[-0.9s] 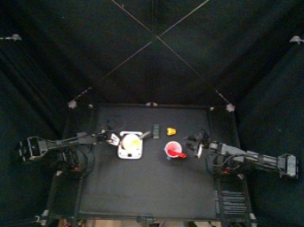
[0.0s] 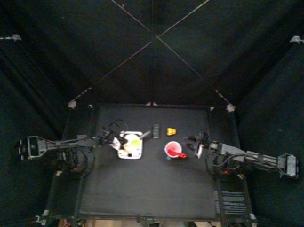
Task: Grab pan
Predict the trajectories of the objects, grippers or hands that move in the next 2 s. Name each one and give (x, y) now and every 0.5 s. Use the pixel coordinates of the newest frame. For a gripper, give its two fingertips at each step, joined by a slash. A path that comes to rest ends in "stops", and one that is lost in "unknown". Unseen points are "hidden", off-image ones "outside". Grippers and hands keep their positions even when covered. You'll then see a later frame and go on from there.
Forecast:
robot's left gripper: (128, 140)/(131, 143) (132, 148)/(132, 153) (131, 152)/(130, 159) (128, 137)/(130, 142) (129, 132)/(132, 137)

